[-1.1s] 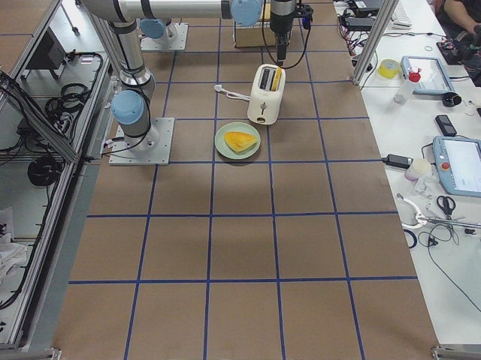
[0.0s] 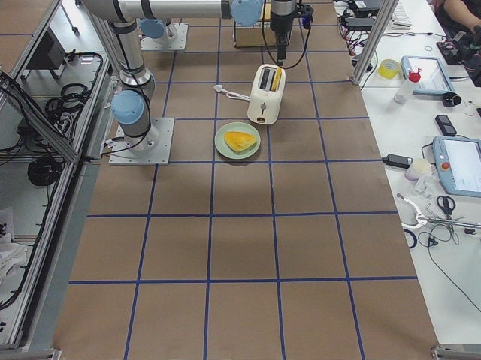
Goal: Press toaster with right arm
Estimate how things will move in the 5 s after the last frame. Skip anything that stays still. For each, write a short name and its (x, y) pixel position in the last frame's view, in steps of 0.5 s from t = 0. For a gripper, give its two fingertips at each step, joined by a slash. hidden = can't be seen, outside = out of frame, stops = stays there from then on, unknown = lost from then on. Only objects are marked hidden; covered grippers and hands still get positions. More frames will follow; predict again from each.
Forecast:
black robot gripper: (280, 64)/(282, 64) (280, 64)/(282, 64) (279, 67)/(281, 67) (277, 76)/(280, 76) (275, 85)/(278, 86) (272, 95)/(276, 96) (268, 104)/(271, 105) (267, 113)/(270, 113) (267, 115)/(270, 116) stops

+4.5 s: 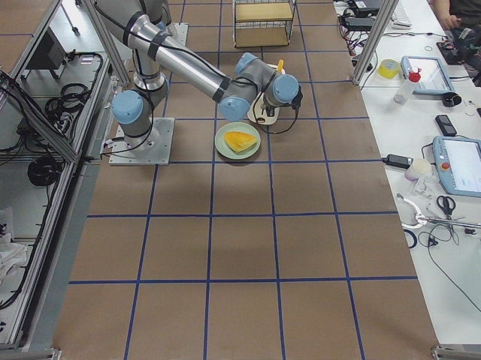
black robot gripper: (268, 115)/(271, 115) (265, 117)/(268, 117) (262, 119)/(265, 119) (261, 120)/(264, 121) (262, 121)/(265, 122) (263, 121)/(266, 122) (263, 120)/(267, 121) (268, 113)/(271, 114) (277, 99)/(280, 99) (279, 85)/(282, 85) (278, 71)/(281, 71)

